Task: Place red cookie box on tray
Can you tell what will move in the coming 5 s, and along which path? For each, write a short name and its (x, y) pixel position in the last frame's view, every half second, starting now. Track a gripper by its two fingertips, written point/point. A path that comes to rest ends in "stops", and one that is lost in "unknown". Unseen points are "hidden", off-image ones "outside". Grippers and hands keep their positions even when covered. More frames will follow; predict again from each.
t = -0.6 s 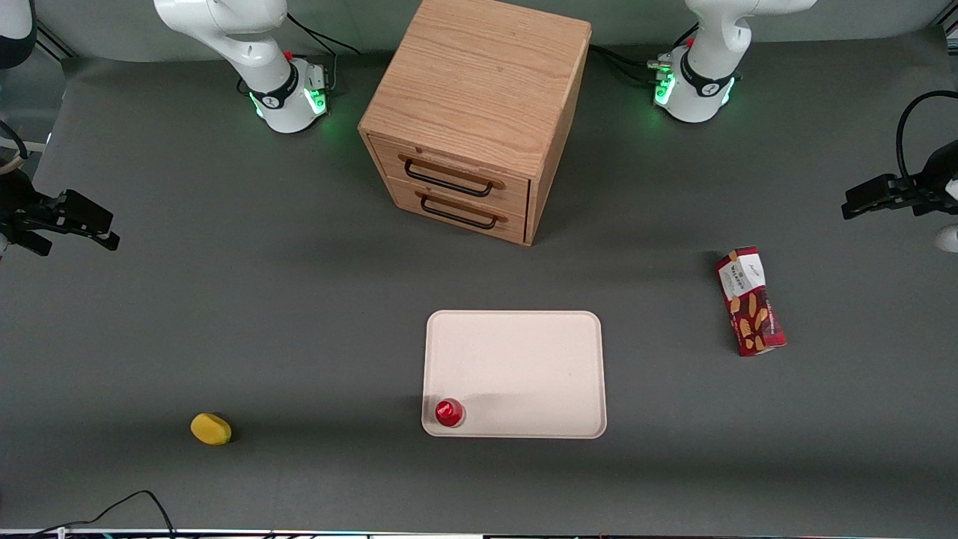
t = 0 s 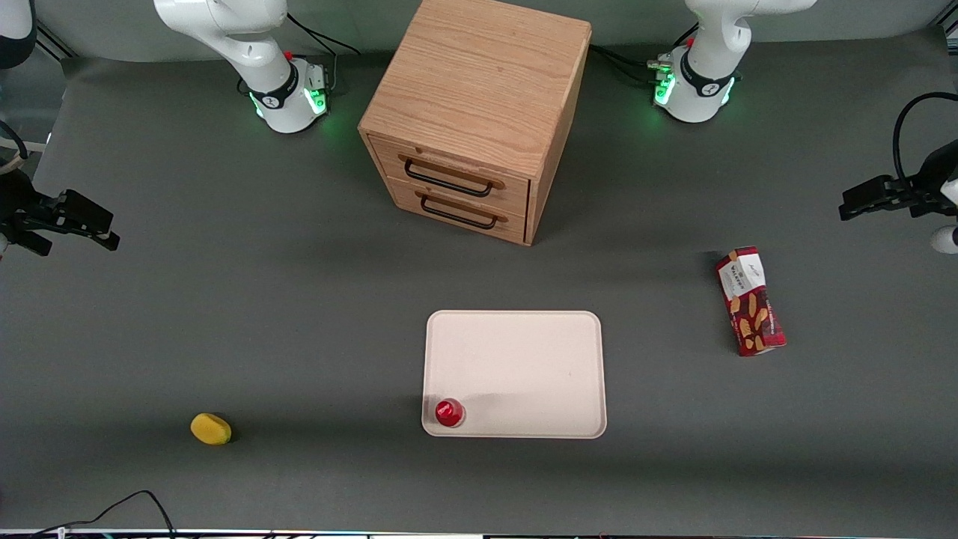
red cookie box: (751, 302) (751, 302) (751, 302) (750, 303) (745, 304) (754, 280) (755, 251) (647, 275) (580, 329) (574, 351) (576, 364)
gripper: (843, 214)/(908, 211) (774, 264)/(828, 262) (745, 297)/(791, 294) (734, 310)/(775, 307) (742, 313)/(750, 313) (752, 297)/(755, 297) (758, 263)/(762, 262) (652, 289)/(656, 288) (586, 340)/(589, 339) (577, 366)/(580, 365) (579, 374)/(582, 373)

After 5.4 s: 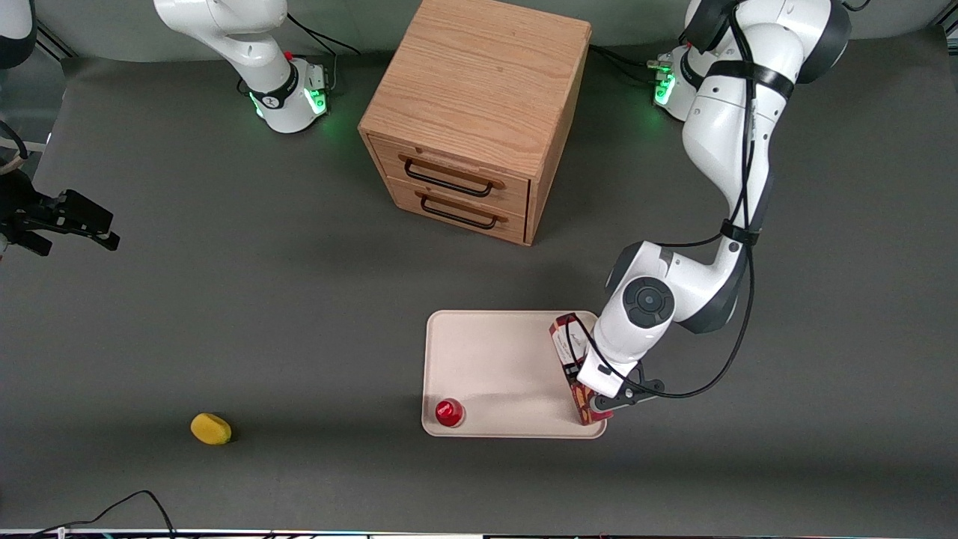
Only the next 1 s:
gripper: (578, 382)/(597, 376) (586, 366)/(629, 352) (696, 302)/(751, 296)

